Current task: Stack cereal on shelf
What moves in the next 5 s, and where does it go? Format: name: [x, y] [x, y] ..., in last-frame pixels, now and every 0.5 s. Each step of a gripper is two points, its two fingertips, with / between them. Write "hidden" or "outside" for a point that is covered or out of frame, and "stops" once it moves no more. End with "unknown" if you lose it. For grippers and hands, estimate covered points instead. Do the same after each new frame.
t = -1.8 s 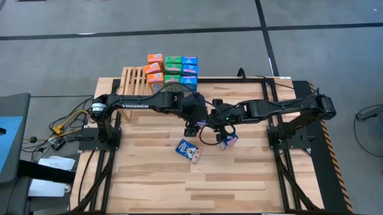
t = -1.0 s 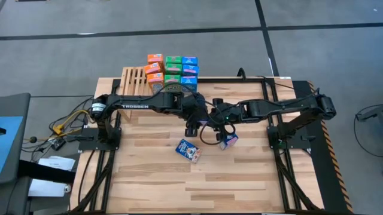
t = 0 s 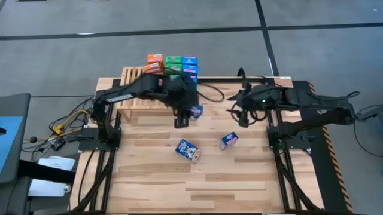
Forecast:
dark blue cereal box: [194, 112] [158, 75] [129, 56] [135, 48] [139, 49] [141, 54] [139, 50] [139, 49] [144, 55] stops
robot's left gripper: [194, 108]/[194, 114] [158, 69]/[162, 76] [126, 52]/[131, 58] [133, 45]/[137, 51] [137, 44]/[141, 48] [140, 49]/[143, 54] [146, 49]/[148, 53] [142, 45]/[144, 49] [144, 49]/[146, 53] [144, 53]/[146, 57] [144, 54]/[145, 58]
robot's right gripper: [226, 111]/[227, 100] [224, 108]/[226, 98] [218, 108]/[220, 97] [218, 106]/[220, 96] [218, 104]/[220, 94] [218, 103]/[220, 93] [218, 102]/[221, 92] [215, 99]/[219, 90] [215, 98]/[218, 89] stops

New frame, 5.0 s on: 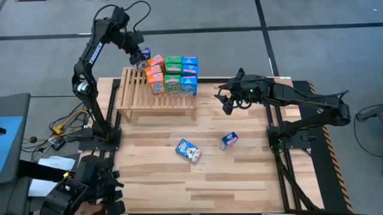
robot's left gripper: [144, 54]/[145, 58] [143, 54]/[146, 60] [141, 51]/[145, 59] [142, 52]/[147, 61] [143, 53]/[148, 62] [142, 40]/[148, 49] [144, 30]/[151, 41] [136, 27]/[145, 38] [146, 24]/[157, 33] [157, 39]/[158, 40] [153, 41]/[153, 41]
robot's right gripper: [214, 96]/[219, 87] [214, 96]/[219, 87] [214, 95]/[219, 86] [215, 93]/[219, 84] [214, 86]/[218, 77] [212, 73]/[217, 64] [181, 42]/[186, 34] [166, 44]/[167, 42] [202, 22]/[203, 21] [216, 24]/[217, 24] [217, 27]/[217, 26]

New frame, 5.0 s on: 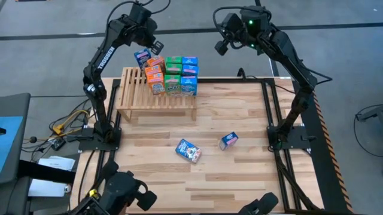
dark blue cereal box: [144, 60] [144, 60] [140, 63] [140, 63] [139, 63] stops
robot's left gripper: [153, 41]/[153, 41] [152, 46]/[152, 46] [151, 54]/[151, 54] [154, 57]/[154, 57] [149, 48]/[149, 48] [144, 52]/[144, 52] [148, 49]/[148, 49] [143, 56]/[143, 56] [143, 72]/[143, 72] [150, 73]/[150, 73] [147, 69]/[147, 69]
robot's right gripper: [217, 27]/[217, 26] [216, 27]/[217, 27] [216, 29]/[217, 28] [216, 29]/[217, 28] [216, 29]/[217, 28] [216, 29]/[217, 28] [215, 30]/[216, 29] [210, 37]/[210, 36] stops

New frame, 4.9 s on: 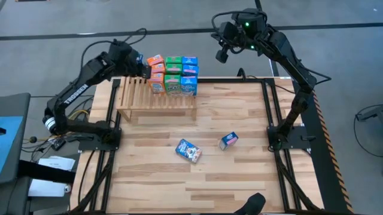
robot's left gripper: [147, 69]/[147, 69] [145, 65]/[145, 65] [153, 62]/[153, 62] [156, 43]/[156, 43] [163, 40]/[163, 40] [166, 47]/[166, 47] [164, 51]/[164, 51] [166, 55]/[166, 55] [149, 50]/[149, 50] [146, 62]/[146, 62] [145, 62]/[145, 62]

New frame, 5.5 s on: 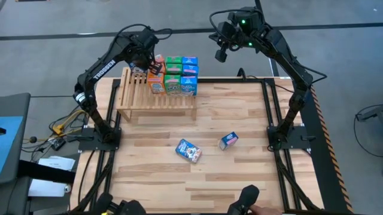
dark blue cereal box: [189, 151] [189, 151] [189, 151] [189, 151] [189, 151] [189, 151] [189, 151] [188, 151] [189, 152] [192, 155] [195, 158]
robot's left gripper: [147, 65]/[147, 65] [147, 58]/[147, 58] [147, 46]/[147, 46] [150, 83]/[150, 83] [146, 117]/[146, 119] [151, 138]/[152, 141] [159, 137]/[160, 139] [161, 136]/[161, 136] [161, 134]/[161, 134] [164, 136]/[165, 137] [169, 136]/[170, 137]
robot's right gripper: [209, 38]/[210, 37] [205, 34]/[205, 33] [209, 33]/[210, 32] [229, 54]/[230, 50] [225, 96]/[226, 85] [218, 121]/[220, 115] [205, 148]/[206, 146] [198, 157]/[198, 157] [195, 155]/[195, 155] [200, 161]/[201, 161] [203, 160]/[203, 160]

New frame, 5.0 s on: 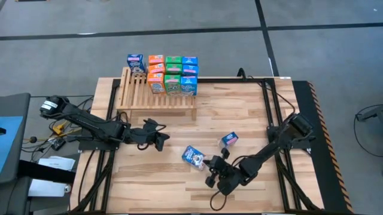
dark blue cereal box: [195, 158] [204, 163] [198, 163] [196, 162] [196, 162] [196, 162] [195, 161] [194, 159] [188, 149] [188, 143] [189, 140]
robot's left gripper: [169, 136]/[170, 137] [169, 134]/[170, 135] [169, 132]/[171, 133] [180, 144]/[180, 144] [189, 156]/[189, 156] [187, 155]/[187, 155] [184, 153]/[184, 153] [182, 153]/[182, 153] [180, 152]/[180, 152] [180, 152]/[180, 152] [180, 157]/[181, 157]
robot's right gripper: [203, 160]/[203, 160] [206, 166]/[206, 166] [208, 168]/[208, 168] [208, 167]/[208, 166] [208, 167]/[208, 166] [208, 167]/[208, 167] [208, 168]/[209, 167] [209, 168]/[209, 168] [205, 165]/[205, 164] [199, 159]/[200, 158] [200, 153]/[203, 145]

